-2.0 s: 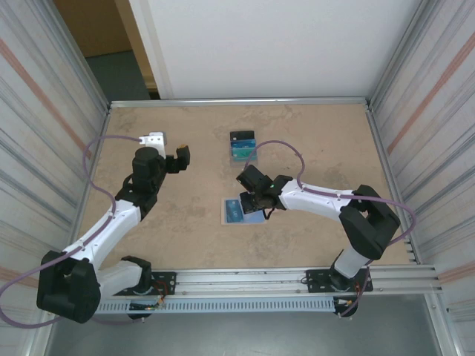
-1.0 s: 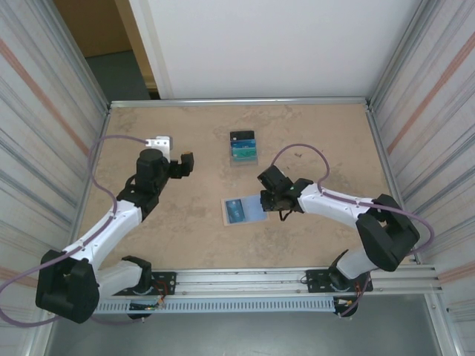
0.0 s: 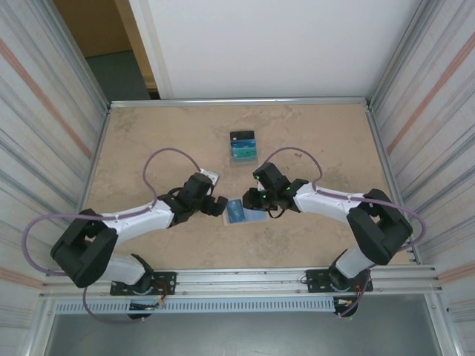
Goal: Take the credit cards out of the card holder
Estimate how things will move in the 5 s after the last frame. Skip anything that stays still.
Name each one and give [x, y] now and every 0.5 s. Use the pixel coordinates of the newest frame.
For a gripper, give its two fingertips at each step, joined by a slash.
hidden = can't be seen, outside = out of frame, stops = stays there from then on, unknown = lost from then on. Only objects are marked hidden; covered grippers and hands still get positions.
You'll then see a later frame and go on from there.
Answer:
robot's left gripper: [199, 189]/[222, 199] [204, 197]/[225, 208] [203, 195]/[225, 208] [204, 195]/[225, 207] [203, 194]/[225, 207] [202, 194]/[224, 207] [202, 194]/[224, 207] [202, 194]/[224, 207] [202, 194]/[224, 207] [204, 191]/[226, 204] [211, 189]/[232, 202]
robot's right gripper: [245, 201]/[251, 202] [242, 207]/[247, 208] [242, 209]/[246, 210] [241, 209]/[244, 211] [241, 209]/[243, 210] [241, 207]/[241, 208] [241, 207]/[242, 207] [241, 206]/[241, 206] [245, 206]/[245, 206] stops

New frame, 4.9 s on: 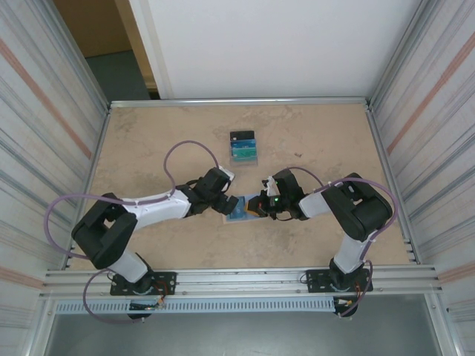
blue credit card: [237, 207] [238, 207] [238, 207] [238, 207] [238, 207] [240, 206] [238, 205] [238, 204] [245, 202] [256, 197] [254, 191]
robot's left gripper: [210, 187]/[232, 200] [211, 191]/[232, 205] [211, 191]/[231, 204] [211, 190]/[232, 204] [211, 190]/[232, 204] [210, 190]/[231, 204] [209, 189]/[230, 203] [209, 189]/[230, 203] [209, 189]/[230, 203] [208, 185]/[230, 199] [223, 157]/[243, 173]
robot's right gripper: [245, 208]/[245, 208] [245, 208]/[245, 208] [245, 207]/[245, 207] [246, 206]/[246, 206] [247, 206]/[247, 206] [248, 206]/[248, 206] [245, 205]/[246, 205] [243, 204]/[243, 204] [250, 202]/[250, 202] [265, 195]/[265, 195] [261, 189]/[261, 189]

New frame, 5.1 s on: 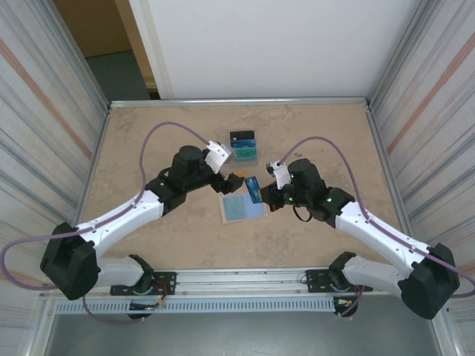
blue credit card: [253, 190] [247, 193] [246, 194] [244, 179] [243, 169] [246, 171] [248, 179] [250, 182] [252, 183] [248, 163] [246, 145]
robot's left gripper: [226, 156]/[244, 174] [241, 176]/[244, 194] [246, 193]/[246, 193] [242, 180]/[242, 180] [236, 166]/[236, 166] [239, 169]/[239, 169] [233, 162]/[238, 172] [243, 170]/[245, 188] [252, 189]/[252, 189] [244, 165]/[244, 165] [246, 141]/[246, 141]
robot's right gripper: [260, 190]/[260, 189] [254, 192]/[254, 192] [252, 194]/[255, 189] [261, 188]/[273, 178] [254, 182]/[264, 174] [248, 173]/[249, 171] [253, 180]/[253, 180] [257, 192]/[257, 192] [257, 193]/[257, 193] [261, 187]/[276, 173] [277, 173]/[302, 167]

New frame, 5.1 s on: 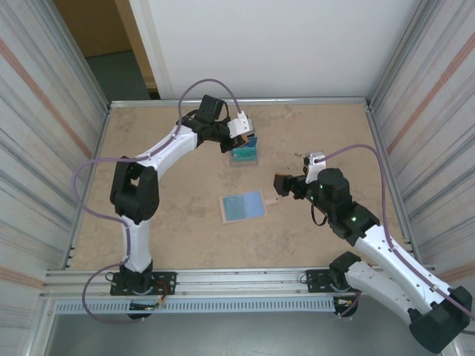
robot's left gripper: [247, 140]/[247, 140] [247, 139]/[247, 139] [246, 138]/[246, 138] [245, 138]/[246, 143] [244, 136]/[245, 143] [223, 127]/[238, 148] [187, 146]/[212, 156] [171, 154]/[197, 157] [169, 154]/[196, 156] [170, 155]/[196, 157] [176, 156]/[202, 161]
robot's right gripper: [278, 172]/[304, 167] [282, 170]/[307, 168] [283, 170]/[309, 168] [283, 170]/[309, 168] [281, 172]/[306, 170] [260, 181]/[281, 177] [232, 198]/[244, 192] [227, 208]/[238, 202] [229, 209]/[240, 204] [232, 206]/[238, 204] [237, 206]/[238, 206]

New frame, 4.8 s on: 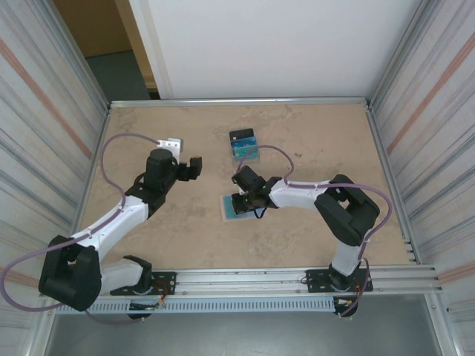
robot's left gripper: [170, 155]/[196, 157] [191, 168]/[215, 178] [197, 181]/[220, 191] [199, 181]/[222, 192] [193, 181]/[217, 188] [189, 180]/[214, 185] [189, 180]/[214, 185] [189, 180]/[214, 185] [193, 179]/[217, 186] [201, 178]/[225, 188] [210, 186]/[232, 198]
robot's right gripper: [236, 205]/[237, 204] [239, 205]/[241, 204] [243, 202]/[248, 201] [256, 202]/[263, 201] [240, 204]/[244, 203] [230, 209]/[236, 208] [227, 211]/[236, 209] [228, 212]/[236, 210] [233, 210]/[236, 209] [244, 204]/[245, 204] [245, 204]/[247, 204]

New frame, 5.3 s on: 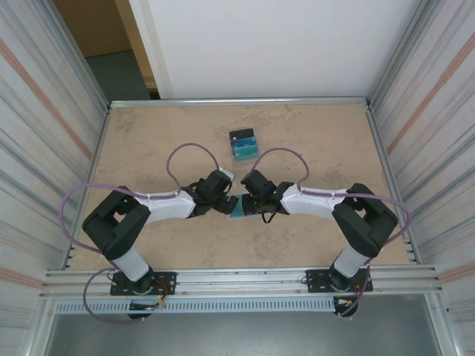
robot's right gripper: [247, 204]/[249, 204] [261, 201]/[266, 201] [270, 196]/[276, 196] [256, 198]/[262, 198] [248, 199]/[252, 200] [245, 200]/[248, 201] stops

